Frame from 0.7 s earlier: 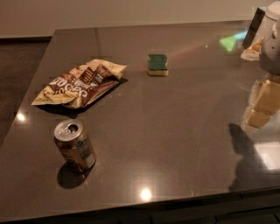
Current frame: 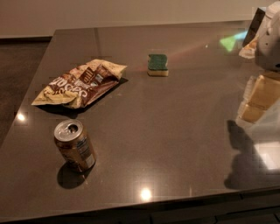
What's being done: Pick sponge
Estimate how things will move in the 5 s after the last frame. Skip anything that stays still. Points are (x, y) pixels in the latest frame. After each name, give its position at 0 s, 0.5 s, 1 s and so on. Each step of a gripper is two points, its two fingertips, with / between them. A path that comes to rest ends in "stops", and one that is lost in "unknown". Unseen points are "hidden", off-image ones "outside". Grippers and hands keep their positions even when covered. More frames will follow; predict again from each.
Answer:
robot gripper: (241, 123)/(241, 53) (231, 110)/(241, 49) (217, 97)/(235, 47) (201, 88)/(224, 45) (187, 84)/(209, 46) (172, 80)/(194, 47) (162, 78)/(182, 49) (155, 76)/(173, 51) (153, 75)/(169, 52) (157, 72)/(164, 58) (160, 70)/(164, 60)

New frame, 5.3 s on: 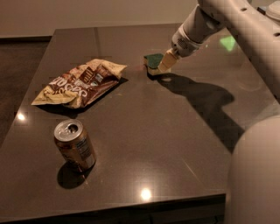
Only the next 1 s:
green and yellow sponge: (157, 64) (157, 61) (157, 53)
robot gripper: (162, 69)/(166, 60) (165, 68)/(169, 58) (168, 60)/(170, 52)

